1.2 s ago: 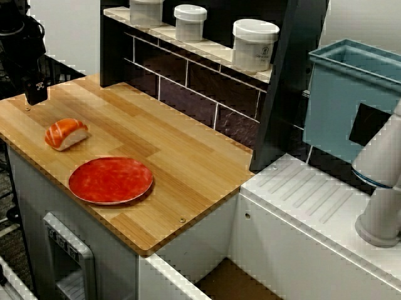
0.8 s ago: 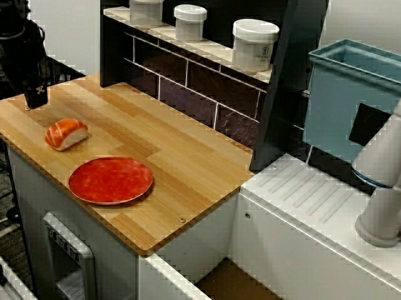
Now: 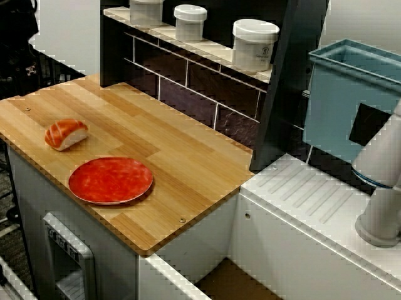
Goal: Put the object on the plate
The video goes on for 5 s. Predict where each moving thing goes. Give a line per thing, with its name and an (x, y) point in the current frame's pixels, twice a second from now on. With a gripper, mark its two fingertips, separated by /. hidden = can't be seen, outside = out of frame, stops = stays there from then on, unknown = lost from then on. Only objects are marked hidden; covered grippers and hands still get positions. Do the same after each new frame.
salmon sushi piece: (66, 134) (66, 134) (66, 133) (66, 133) (67, 133) (68, 135) (64, 124) (59, 97) (73, 117) (90, 148) (98, 177)
black robot gripper: (6, 81)/(28, 92) (37, 110)/(63, 126) (47, 117)/(72, 131) (47, 117)/(73, 132) (51, 123)/(75, 138) (55, 130)/(77, 146) (52, 121)/(71, 136) (46, 93)/(65, 109) (60, 113)/(80, 129) (76, 144)/(97, 161) (86, 172)/(106, 190)

